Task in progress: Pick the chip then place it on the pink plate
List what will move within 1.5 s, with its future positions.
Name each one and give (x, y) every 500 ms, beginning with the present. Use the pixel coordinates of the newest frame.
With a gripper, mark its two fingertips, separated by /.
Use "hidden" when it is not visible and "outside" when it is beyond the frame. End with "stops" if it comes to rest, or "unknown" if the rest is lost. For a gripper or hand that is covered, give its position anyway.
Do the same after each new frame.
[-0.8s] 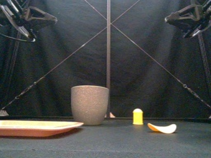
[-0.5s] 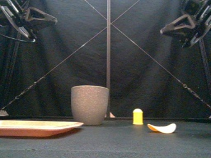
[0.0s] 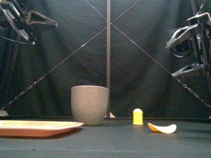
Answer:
left gripper: (57, 24)/(57, 26) (57, 26)/(56, 28) (56, 31)/(55, 33) (54, 34)/(54, 36)
right gripper: (167, 47)/(173, 75) (164, 87)/(185, 115) (151, 97)/(176, 124) (141, 105)/(170, 131)

